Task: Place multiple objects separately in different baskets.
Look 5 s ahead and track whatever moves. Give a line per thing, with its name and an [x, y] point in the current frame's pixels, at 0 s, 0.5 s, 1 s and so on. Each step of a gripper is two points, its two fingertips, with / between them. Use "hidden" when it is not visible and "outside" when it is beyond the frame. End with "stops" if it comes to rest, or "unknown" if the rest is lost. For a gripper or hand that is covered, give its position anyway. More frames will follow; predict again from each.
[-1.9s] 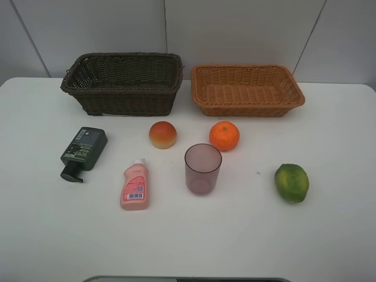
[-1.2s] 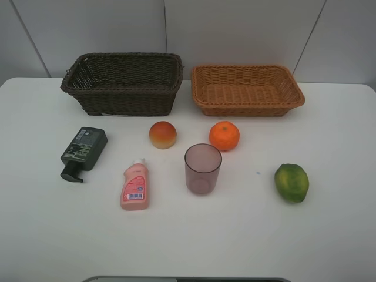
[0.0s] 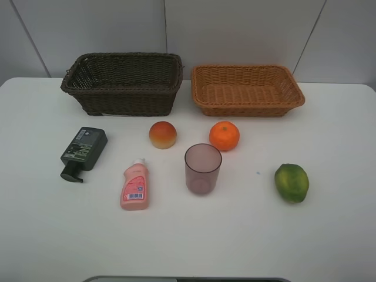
green mango: [292, 183] [292, 183] [292, 183] [292, 183] [292, 183] [292, 183] [292, 183] [293, 183] [293, 184] [292, 183] [287, 128]
black gripper: outside outside [356, 164]/[372, 163] [305, 159]/[354, 158] [284, 167]/[327, 166] [273, 183]/[313, 181] [269, 188]/[311, 186] [270, 192]/[309, 188] [273, 192]/[308, 187] [272, 190]/[308, 185] [267, 135]/[301, 131]

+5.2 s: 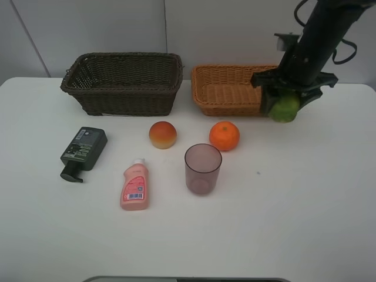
green mango: [284, 106] [263, 78] [250, 78] [244, 85] [240, 84] [240, 85] [239, 85] hidden hidden hidden hidden
black gripper: [265, 113]/[298, 109] [246, 84]/[277, 79] [236, 83]/[262, 80] [231, 87]/[259, 84] [227, 82]/[260, 80] [219, 76]/[257, 78] [209, 99]/[250, 101] [207, 122]/[248, 126] [206, 128]/[246, 132] [205, 134]/[244, 138] [204, 140]/[243, 144]

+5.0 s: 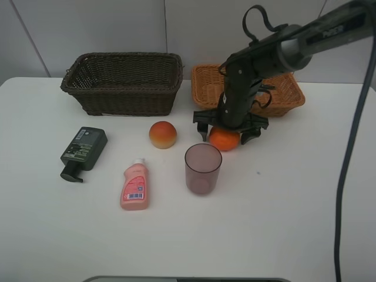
orange: [224, 136] [225, 136] [225, 136] [233, 125] [241, 112] [260, 87] [270, 74] [268, 80] [266, 86] [262, 94] [261, 95]
black gripper: [204, 140]/[243, 144] [206, 141]/[241, 144] [209, 141]/[240, 143] [215, 131]/[249, 131] [222, 120]/[258, 118] [242, 92]/[277, 92] [253, 77]/[286, 79] [252, 83]/[283, 85] [251, 87]/[281, 88] [247, 84]/[278, 86] [223, 80]/[258, 77]

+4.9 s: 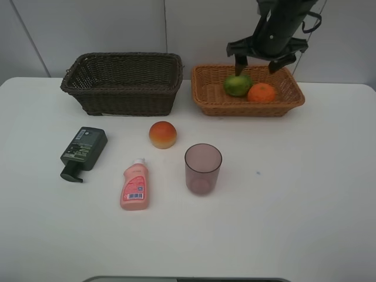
red-yellow peach: [163, 135] [163, 135] [163, 135] [163, 135] [163, 135] [163, 135] [164, 135] [167, 135] [169, 131] [184, 106] [198, 85]
black gripper: [237, 75]/[271, 73] [189, 94]/[226, 91] [156, 113]/[196, 110] [145, 122]/[186, 118] [145, 129]/[184, 126] [146, 134]/[183, 130] [149, 136]/[182, 133] [153, 138]/[181, 135] [155, 134]/[183, 131] [169, 109]/[199, 103] [182, 87]/[213, 81]

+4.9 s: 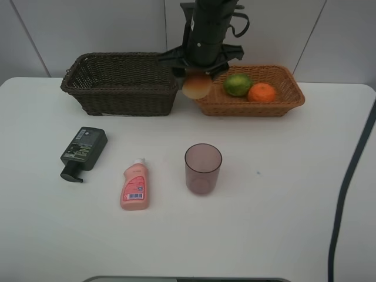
red-yellow peach: [197, 85] [205, 84] [212, 84] [220, 83] [220, 89] [218, 95] stops
black gripper: [180, 88]/[212, 80] [189, 87]/[219, 81] [198, 86]/[227, 82] [207, 85]/[234, 83] [205, 86]/[237, 85] [203, 81]/[241, 81] [200, 91]/[243, 88] [199, 115]/[243, 108] [197, 139]/[242, 128] [197, 161]/[242, 147] [201, 164]/[245, 153]

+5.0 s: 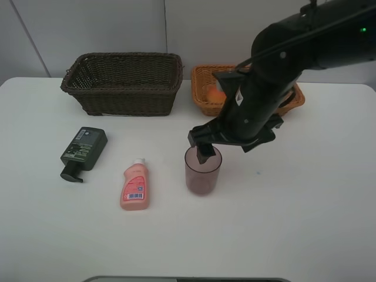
translucent purple cup: [203, 169] [202, 169] [201, 171] [204, 170] [204, 170] [204, 166] [200, 145] [184, 83] [158, 57] [147, 57] [147, 75]
black gripper: [201, 163]/[246, 152] [200, 173]/[241, 164] [198, 175]/[234, 170] [210, 173]/[216, 172] [210, 172]/[216, 171] [209, 168]/[215, 167] [206, 147]/[212, 146] [189, 80]/[195, 79] [163, 58]/[168, 57] [152, 59]/[156, 58] [151, 75]/[156, 75]

